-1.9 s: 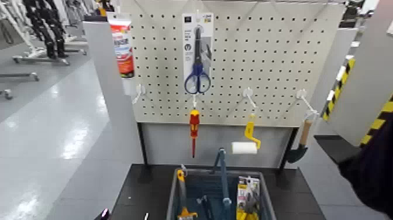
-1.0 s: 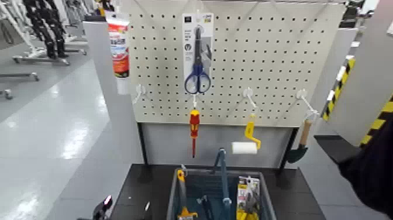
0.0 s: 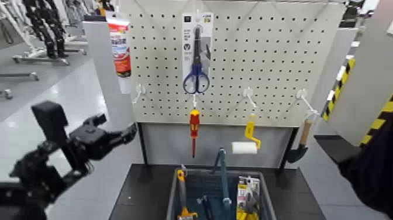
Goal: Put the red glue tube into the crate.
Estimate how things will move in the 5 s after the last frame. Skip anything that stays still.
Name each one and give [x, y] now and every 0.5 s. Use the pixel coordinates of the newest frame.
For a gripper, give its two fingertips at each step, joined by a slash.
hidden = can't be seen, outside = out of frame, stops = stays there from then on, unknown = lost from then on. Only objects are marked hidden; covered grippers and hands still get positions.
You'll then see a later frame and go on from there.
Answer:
red and white glue tube: [121, 53] [121, 53] [121, 53] [122, 54] [128, 54] [130, 54] [130, 45] [143, 39] [166, 52] [191, 88] [206, 121]
robot's left gripper: [105, 116]/[134, 125] [111, 91]/[135, 100] [118, 72]/[137, 82] [122, 56]/[137, 66] [135, 53]/[141, 57] [137, 53]/[138, 53] [136, 47]/[138, 48] [145, 24]/[146, 25] [181, 48]/[183, 49] [204, 87]/[205, 87] [213, 118]/[214, 118]

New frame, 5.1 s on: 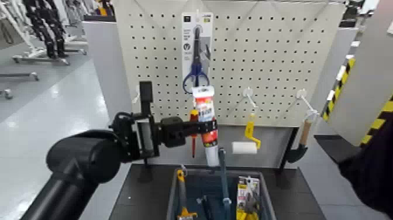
red and white glue tube: [208, 127] [209, 150] [207, 167] [204, 182] [201, 190] [203, 214] stops
robot's left gripper: [214, 124]/[215, 124] [215, 146]/[216, 147] [215, 163]/[216, 164] [210, 177]/[211, 178] [207, 185]/[209, 187] [198, 182]/[208, 191] [188, 168]/[203, 186] [160, 150]/[185, 169] [121, 175]/[159, 188] [101, 203]/[143, 212] [87, 219]/outside

